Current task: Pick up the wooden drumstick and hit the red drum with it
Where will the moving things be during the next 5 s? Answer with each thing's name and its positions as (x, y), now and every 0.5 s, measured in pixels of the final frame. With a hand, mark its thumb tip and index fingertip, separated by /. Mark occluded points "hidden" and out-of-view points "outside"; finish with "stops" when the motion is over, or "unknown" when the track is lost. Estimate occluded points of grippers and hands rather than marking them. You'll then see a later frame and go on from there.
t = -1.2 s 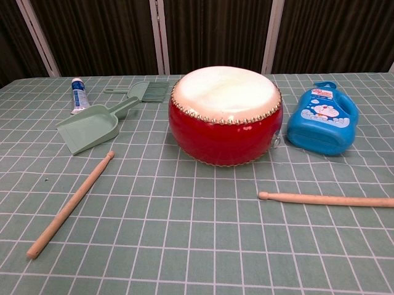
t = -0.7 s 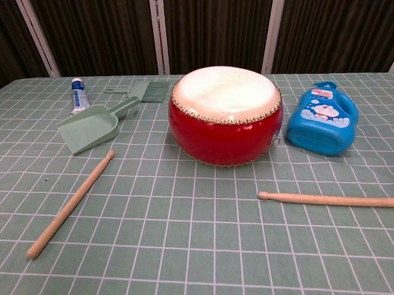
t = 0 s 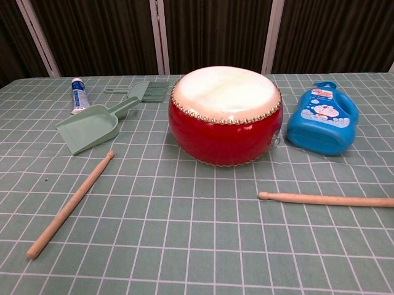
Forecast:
wooden drumstick: (329, 200) (329, 200) (329, 200) (329, 200) (328, 198) (323, 194) (328, 136) (346, 67) (319, 71) (310, 32) (293, 31)
five-fingered robot hand: outside (380, 201)/(379, 186) (369, 207)/(367, 191) (365, 209)/(362, 194) (363, 207)/(360, 196) (361, 201)/(359, 192) (372, 144)/(369, 135) (391, 85)/(391, 73) (355, 81)/(358, 69) (329, 46)/(335, 32) (313, 43)/(317, 29)

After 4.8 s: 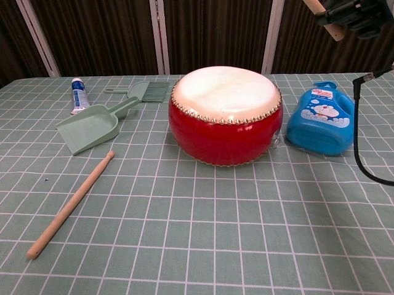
wooden drumstick: (309, 0) (269, 78) (259, 68) (281, 7) (279, 22) (280, 81) (293, 64) (339, 121) (356, 172) (357, 202) (358, 207)
five-fingered robot hand: (316, 19)/(324, 3) (307, 80)/(306, 69) (299, 65)/(297, 51) (305, 38)/(312, 20) (299, 50)/(307, 34) (319, 84)/(314, 72) (335, 70)/(334, 56) (383, 122)/(379, 110) (393, 179)/(393, 165) (393, 202)/(393, 183) (393, 203)/(389, 168)

